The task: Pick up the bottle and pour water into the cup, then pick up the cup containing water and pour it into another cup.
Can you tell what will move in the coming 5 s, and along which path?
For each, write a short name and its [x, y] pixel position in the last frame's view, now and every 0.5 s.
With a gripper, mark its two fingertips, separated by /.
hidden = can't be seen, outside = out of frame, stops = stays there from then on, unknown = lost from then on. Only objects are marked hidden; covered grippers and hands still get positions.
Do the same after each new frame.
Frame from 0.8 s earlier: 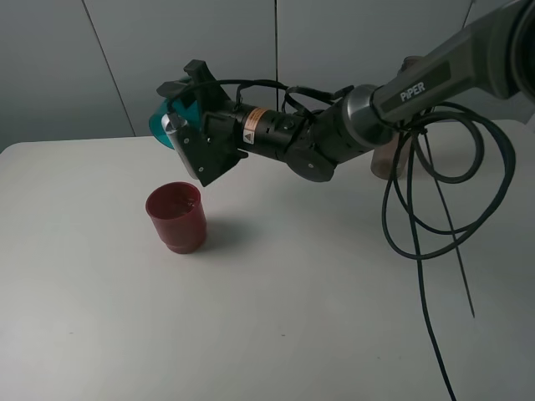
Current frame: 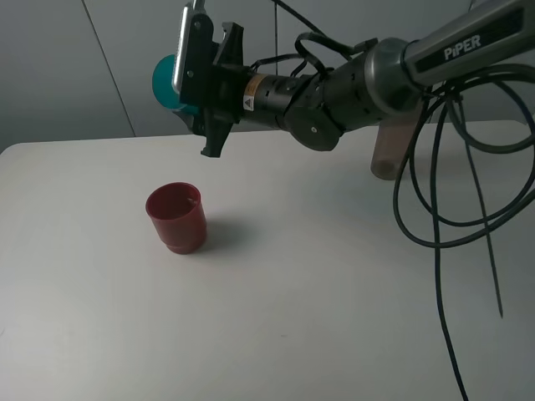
teal translucent cup: [178, 86] [248, 95] [329, 145] [325, 165] [324, 173] [327, 177] stops
black robot gripper: [177, 114]/[189, 67] [230, 116]/[260, 85] [302, 158]/[339, 140] [297, 172]/[334, 156] [297, 178]/[333, 164] [299, 179]/[336, 167] [297, 186]/[345, 166] [327, 202]/[375, 176] outside outside outside

